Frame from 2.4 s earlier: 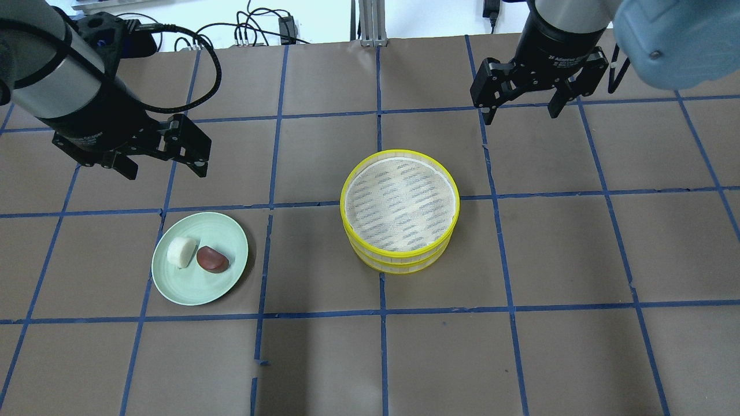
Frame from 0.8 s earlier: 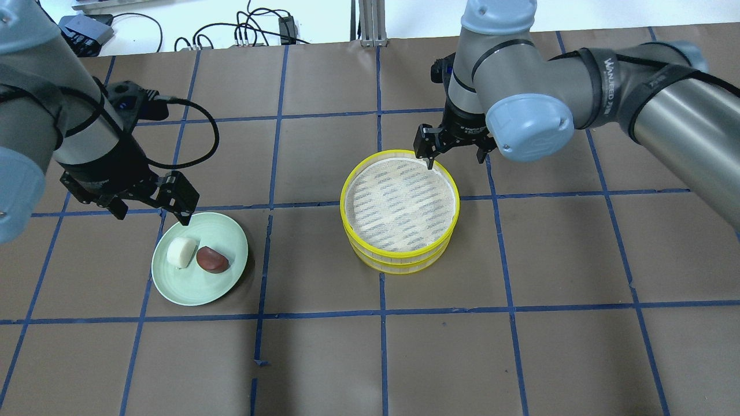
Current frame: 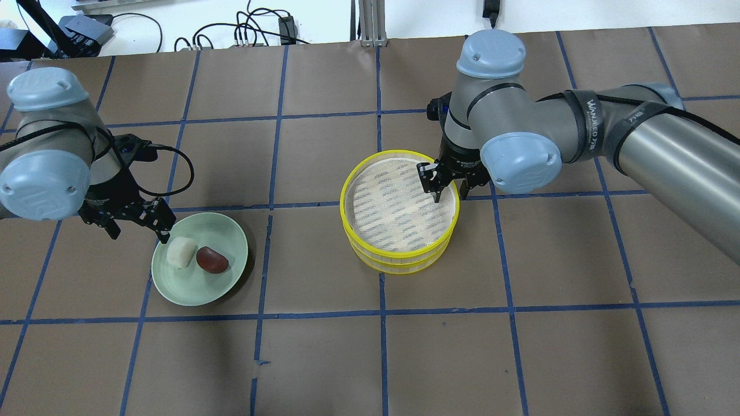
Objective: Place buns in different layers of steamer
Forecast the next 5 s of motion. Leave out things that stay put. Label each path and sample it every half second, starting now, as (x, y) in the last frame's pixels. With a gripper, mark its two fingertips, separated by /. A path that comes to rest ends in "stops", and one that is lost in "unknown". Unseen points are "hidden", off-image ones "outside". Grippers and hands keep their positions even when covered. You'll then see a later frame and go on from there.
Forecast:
yellow steamer tray with cloth liner: (400, 207) (397, 207) (415, 186) (492, 160) (540, 164) (542, 166) (542, 167) (542, 168) (542, 164) (516, 158) (475, 162)
white bun: (180, 251) (180, 251) (179, 252) (177, 251) (181, 225) (199, 180) (285, 169) (379, 199) (417, 224) (423, 229) (423, 229)
robot's left gripper: (121, 233)/(166, 237) (139, 244)/(181, 247) (148, 250)/(188, 253) (163, 258)/(189, 259) (169, 232)/(171, 233) (214, 181)/(216, 181) (314, 170)/(315, 170) (372, 207)/(381, 205) (339, 208)/(381, 202) (234, 201)/(280, 204) (174, 236)/(218, 241)
robot's right gripper: (437, 197)/(462, 194) (447, 197)/(454, 196) (465, 182)/(469, 182) (544, 153)/(548, 153) (592, 156)/(596, 156) (594, 158)/(598, 157) (594, 159)/(598, 158) (595, 159)/(598, 159) (596, 156)/(600, 156) (569, 152)/(574, 152) (494, 166)/(498, 166)

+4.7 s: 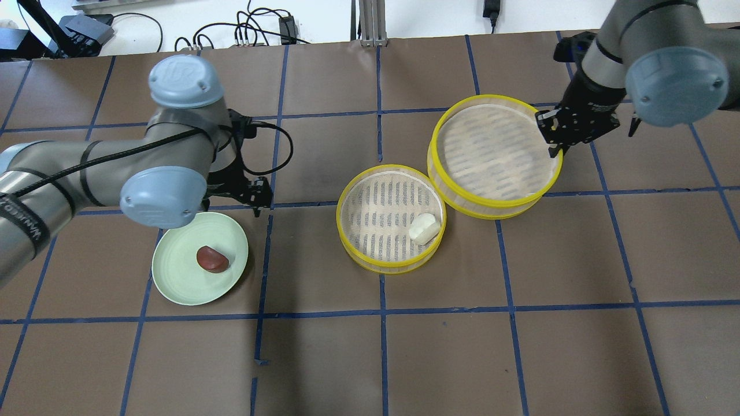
yellow steamer tray with cloth liner: (496, 156) (456, 167) (416, 177) (395, 190) (394, 198) (394, 201) stops
reddish-brown bun: (212, 259) (210, 259) (209, 259) (204, 245) (201, 218) (212, 198) (233, 181) (257, 165) (325, 169) (371, 180) (395, 183)
robot's left gripper: (190, 217)/(236, 222) (178, 248)/(219, 253) (190, 260)/(226, 262) (201, 249)/(211, 250) (197, 207)/(202, 208) (218, 174)/(223, 174) (230, 165)/(235, 165) (267, 164)/(271, 163) (321, 172)/(326, 170) (366, 180)/(377, 174) (347, 186)/(390, 166)
robot's right gripper: (532, 156)/(537, 156) (470, 174)/(475, 174) (452, 181)/(456, 181) (452, 190)/(456, 190) (450, 199)/(455, 200) (448, 203)/(453, 204) (447, 205)/(451, 206) (445, 199)/(461, 200) (462, 155)/(513, 155) (499, 120)/(560, 119) (503, 129)/(567, 126)

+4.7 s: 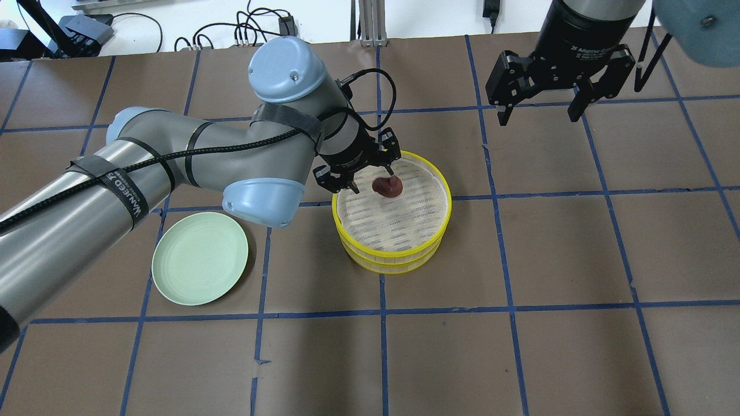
reddish-brown bun: (387, 186) (402, 181) (410, 178) stops
robot's left gripper: (360, 186)/(388, 171) (336, 181)/(381, 165) (276, 163)/(323, 157) (187, 158)/(240, 152) (145, 161)/(206, 155) (146, 168)/(208, 163) (146, 166)/(207, 161) (153, 166)/(213, 161) (196, 157)/(253, 151) (181, 153)/(240, 153) (164, 155)/(224, 158)

